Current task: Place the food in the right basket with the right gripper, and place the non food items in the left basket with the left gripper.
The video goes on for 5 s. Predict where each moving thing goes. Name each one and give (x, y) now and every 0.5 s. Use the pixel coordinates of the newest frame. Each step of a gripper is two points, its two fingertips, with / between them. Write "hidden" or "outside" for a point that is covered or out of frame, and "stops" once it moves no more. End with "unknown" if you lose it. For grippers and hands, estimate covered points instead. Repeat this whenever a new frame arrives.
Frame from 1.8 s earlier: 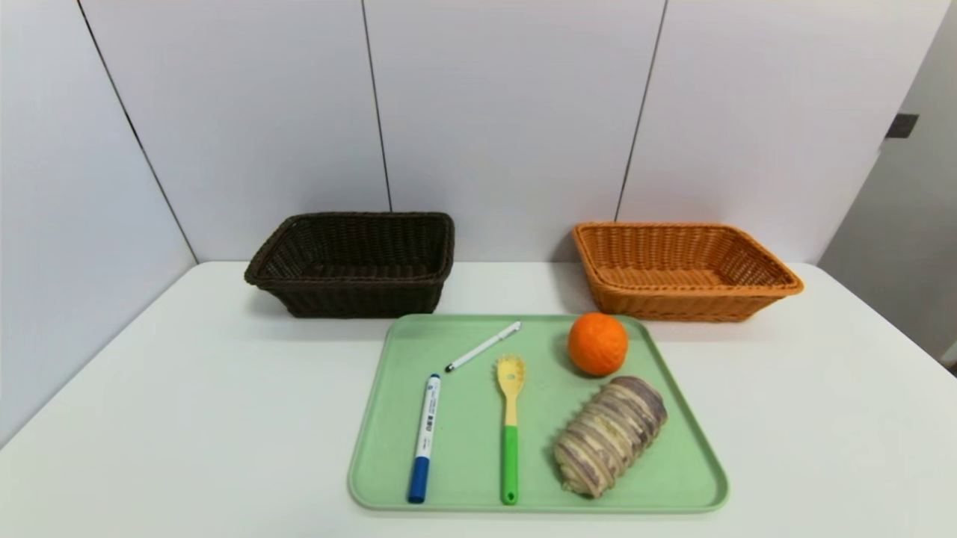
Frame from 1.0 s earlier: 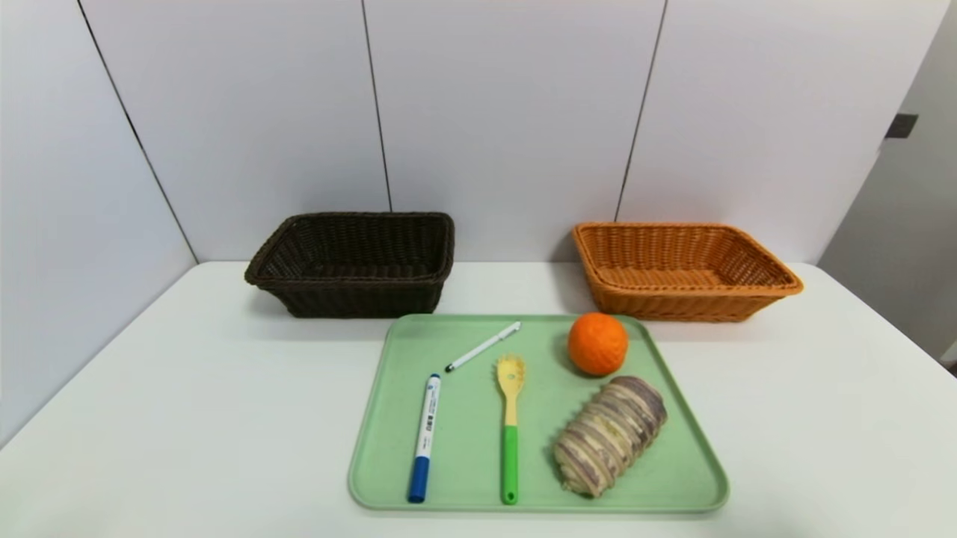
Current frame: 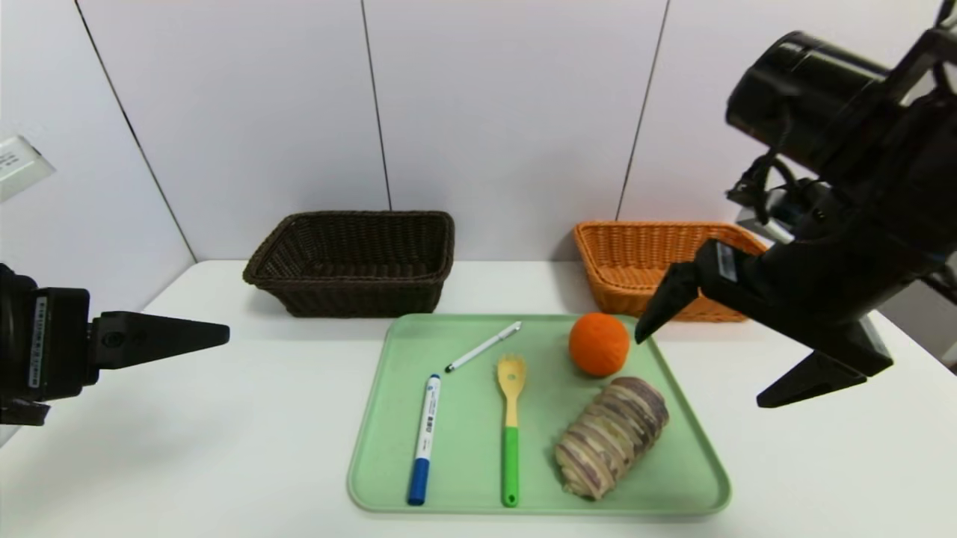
striped bread roll: (610, 436) (610, 436) (610, 436) (610, 436) (615, 438) (629, 437) (664, 359) (707, 191) (699, 182) (680, 226) (675, 239)
robot's left gripper: (128, 335)/(217, 330) (187, 317)/(271, 305) (218, 326)/(299, 309) (222, 328)/(303, 310) (223, 329)/(303, 309) (222, 328)/(302, 308) (220, 308)/(299, 283) (236, 293)/(313, 264) (255, 293)/(331, 267) (263, 298)/(339, 273) (269, 299)/(345, 274)
robot's right gripper: (650, 340)/(769, 399) (594, 389)/(698, 434) (572, 411)/(666, 457) (573, 419)/(664, 464) (591, 433)/(639, 457) (625, 436)/(631, 440) (657, 397)/(664, 402) (719, 167)/(723, 173) (707, 169)/(709, 173) (683, 228)/(685, 232) (673, 212)/(687, 245)

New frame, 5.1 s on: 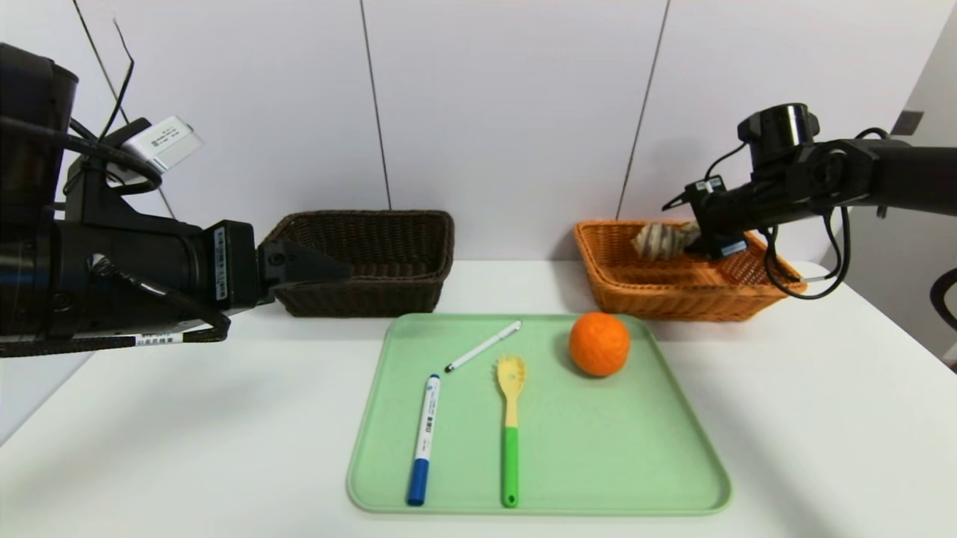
striped bread roll: (674, 239) (681, 255) (681, 269) (680, 278) stops
robot's left gripper: (270, 298)/(345, 272) (260, 265)/(338, 234) (263, 274)/(341, 245) (270, 277)/(347, 250) (263, 294)/(344, 289) (300, 314)/(382, 317) (325, 370)/(420, 378) (366, 402)/(457, 415) (386, 426)/(470, 443) (391, 435)/(473, 452) (395, 437)/(475, 451)
robot's right gripper: (672, 210)/(687, 246) (672, 217)/(695, 264) (673, 218)/(699, 270) (681, 201)/(708, 257) (694, 157)/(747, 211) (741, 246)/(831, 288) (800, 348)/(905, 379) (811, 362)/(918, 392) stops

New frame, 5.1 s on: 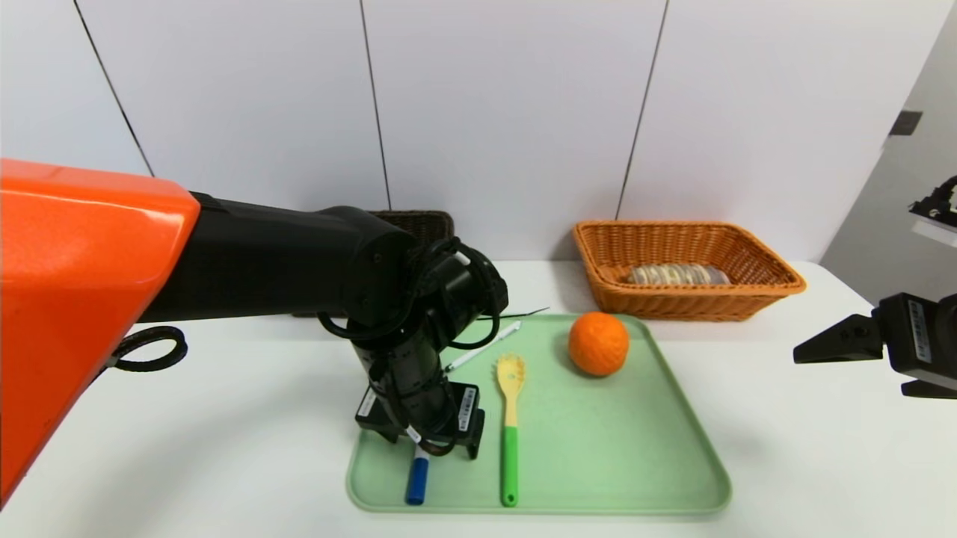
blue-capped white marker: (425, 438) (427, 385) (430, 333) (429, 283) (384, 262) (340, 241) (326, 245) (328, 262) (330, 278) stops
robot's left gripper: (397, 438)/(472, 450) (431, 446)/(438, 447) (440, 424)/(446, 425) (427, 275)/(434, 274) (321, 211)/(326, 208) (328, 229)/(332, 226) (323, 248)/(327, 246) (316, 261)/(339, 251) (309, 229)/(353, 208) (387, 263)/(466, 246) (452, 342)/(545, 349)
robot's right gripper: (811, 363)/(920, 393) (810, 365)/(918, 391) (813, 366)/(919, 391) (812, 378)/(919, 403) (789, 340)/(891, 367) (785, 341)/(887, 367) (775, 338)/(876, 363) (774, 339)/(874, 364) (773, 342)/(873, 368) (770, 347)/(870, 372) (768, 353)/(873, 384)

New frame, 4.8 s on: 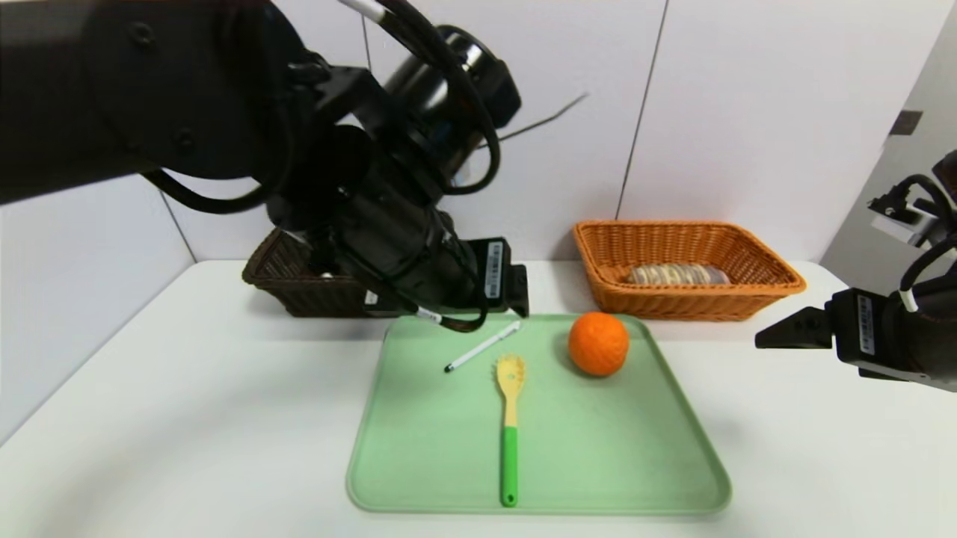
green-handled wooden pasta spoon: (510, 427) (510, 427) (510, 427) (510, 427) (510, 427) (510, 427) (510, 427) (509, 427) (508, 427) (526, 386) (478, 241)
robot's left gripper: (427, 308)/(518, 305) (476, 379)/(568, 397) (475, 399)/(559, 423) (473, 409)/(556, 428) (474, 417)/(558, 432) (475, 424)/(559, 439) (474, 424)/(556, 439) (490, 430)/(533, 439) (509, 435)/(515, 436) (524, 398)/(529, 399) (495, 253)/(500, 252)
robot's right gripper: (770, 348)/(875, 373) (767, 358)/(871, 393) (759, 364)/(858, 400) (757, 371)/(856, 406) (760, 371)/(859, 406) (762, 369)/(862, 405) (765, 374)/(865, 410) stops

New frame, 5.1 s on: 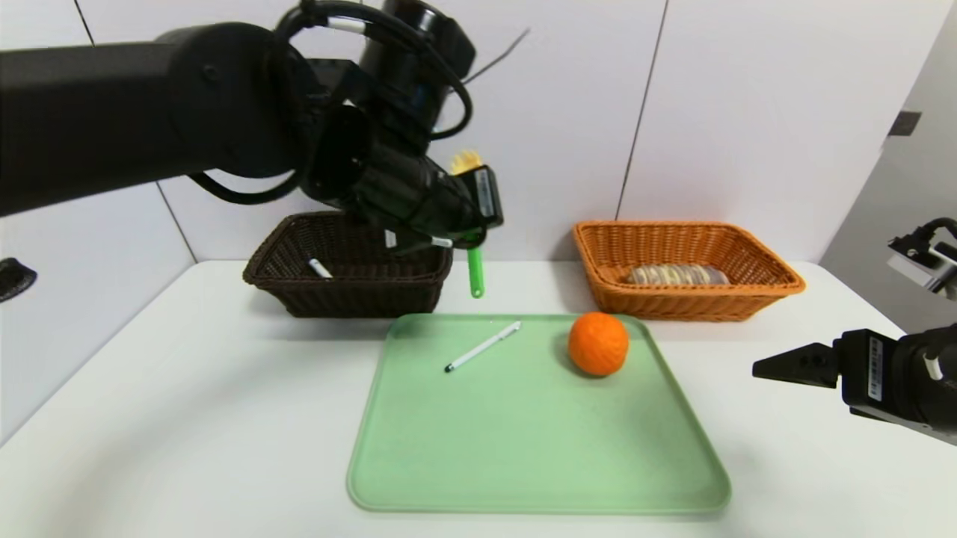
green-handled wooden pasta spoon: (471, 221) (388, 204) (357, 222) (349, 240) (363, 263) (368, 271) stops
robot's left gripper: (476, 235)/(481, 234) (374, 197)/(378, 194) (357, 232)/(360, 229) (356, 244)/(358, 241) (345, 260)/(368, 234) (330, 209)/(377, 178) (313, 241)/(383, 229) (247, 315)/(331, 310) (220, 339)/(308, 333) stops
robot's right gripper: (767, 378)/(866, 412) (766, 378)/(865, 412) (766, 385)/(866, 419) (767, 392)/(867, 425) (767, 391)/(867, 425) (734, 313)/(819, 358) (667, 290)/(747, 329) (597, 310)/(677, 332) (562, 324)/(634, 341) (559, 344)/(629, 359) (568, 345)/(617, 356)

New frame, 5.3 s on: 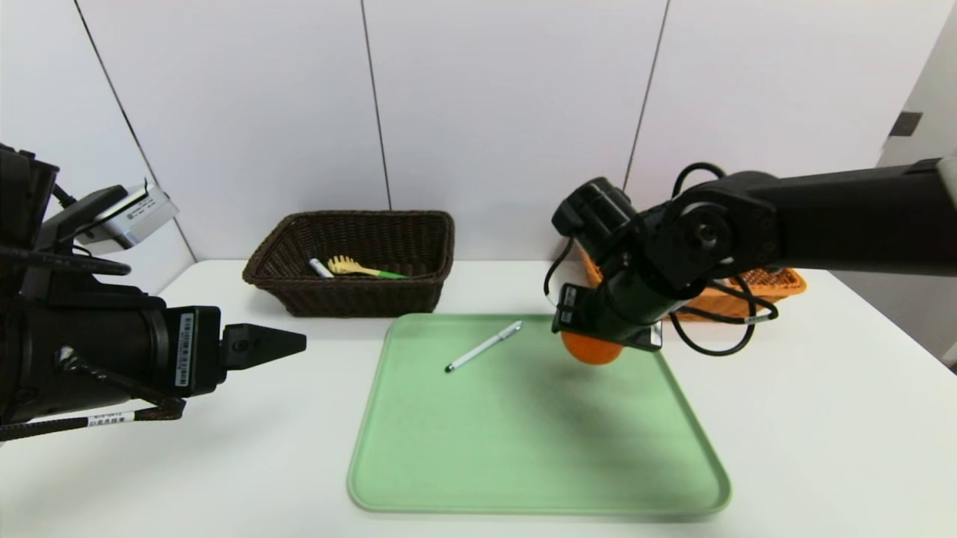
orange fruit: (594, 332) (641, 190) (665, 202) (631, 247) (616, 263) stops
robot's left gripper: (209, 347)/(298, 341) (204, 361)/(293, 356) (202, 355)/(291, 347) (203, 352)/(291, 343) (251, 290)/(324, 270) (288, 273)/(368, 276) (405, 272)/(479, 280) (472, 300)/(534, 333) (466, 313)/(519, 354) stops
robot's right gripper: (563, 332)/(615, 343) (602, 176)/(651, 203) (649, 183)/(690, 209) (635, 218)/(683, 246) (645, 199)/(699, 230) (688, 184)/(765, 214) (773, 222)/(873, 260) (812, 228)/(913, 278) (810, 214)/(896, 272) (804, 218)/(887, 275) (797, 231)/(881, 287)

